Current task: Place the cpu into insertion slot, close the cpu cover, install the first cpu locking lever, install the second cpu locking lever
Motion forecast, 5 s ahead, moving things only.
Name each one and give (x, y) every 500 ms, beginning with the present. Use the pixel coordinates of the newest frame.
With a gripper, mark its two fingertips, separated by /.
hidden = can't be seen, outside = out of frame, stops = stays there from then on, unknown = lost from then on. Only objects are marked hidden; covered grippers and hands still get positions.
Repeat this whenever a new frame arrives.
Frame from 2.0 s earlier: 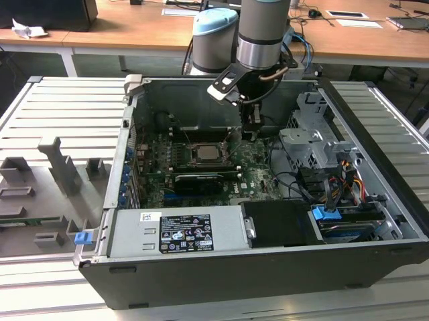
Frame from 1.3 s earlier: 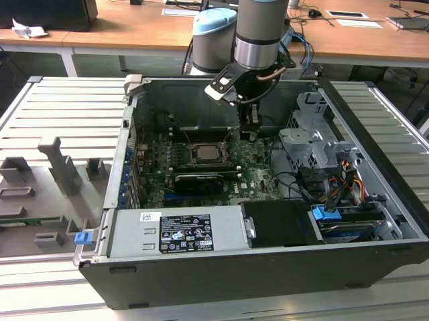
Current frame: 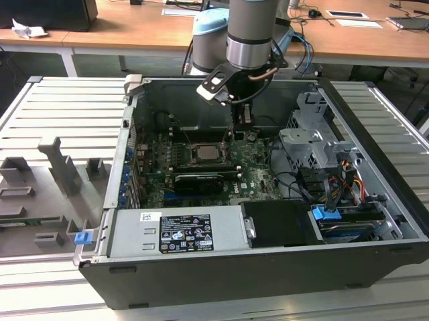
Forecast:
metal CPU socket cover: (228, 142) (227, 142) (226, 142) (225, 141) (219, 144) (209, 152) stops
gripper: (237, 141)/(237, 140) (236, 141)/(236, 140) (235, 141)/(235, 140) (234, 141)/(234, 141) (230, 141)/(230, 141) (223, 145)/(223, 145) (216, 147)/(216, 147) (209, 147)/(209, 147) (207, 147)/(207, 147) (206, 147)/(206, 147) (207, 140)/(207, 140)

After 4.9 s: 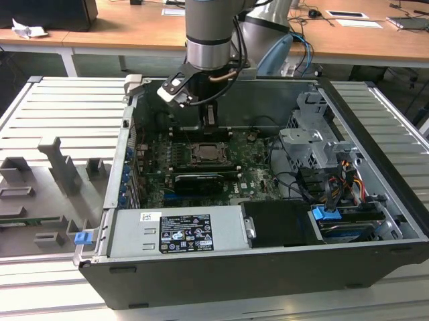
gripper: (207, 142)/(207, 142) (207, 133)/(207, 133) stops

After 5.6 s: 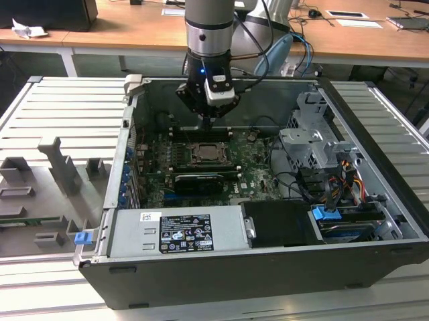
gripper: (208, 131)/(207, 131) (207, 131)/(207, 130) (207, 130)/(207, 130) (207, 130)/(206, 130) (206, 130)/(206, 130) (204, 130)/(204, 130) (201, 130)/(201, 130) (197, 130)/(197, 130) (191, 131)/(191, 131) (188, 131)/(187, 131) (185, 131)/(185, 131)

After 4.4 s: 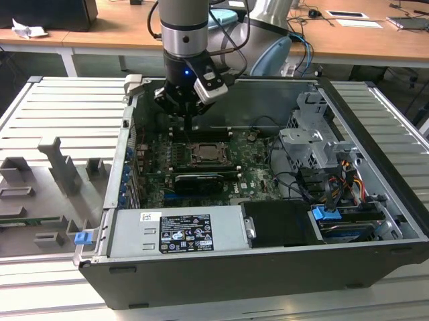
thin metal CPU locking lever: (186, 134) (186, 134) (186, 134) (186, 134) (186, 134) (186, 134) (186, 134) (188, 134) (192, 135) (197, 135) (202, 136)
gripper: (188, 131)/(188, 131) (186, 131)/(186, 131) (183, 131)/(182, 131) (180, 131)/(180, 131) (176, 132)/(175, 132) (174, 131)/(174, 131) (174, 130)/(174, 130) (175, 129)/(175, 129) (179, 128)/(179, 128) (187, 128)/(187, 128) (200, 128)/(199, 128)

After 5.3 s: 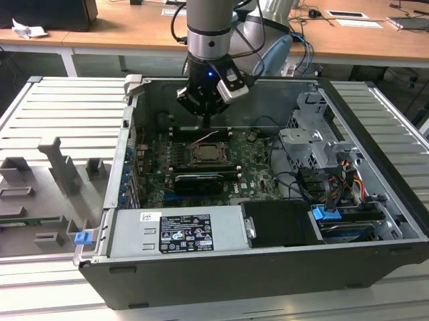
gripper: (206, 129)/(206, 129) (206, 130)/(206, 130) (206, 133)/(206, 133) (208, 136)/(208, 136) (210, 137)/(210, 137) (212, 138)/(211, 138) (212, 140)/(212, 140) stops

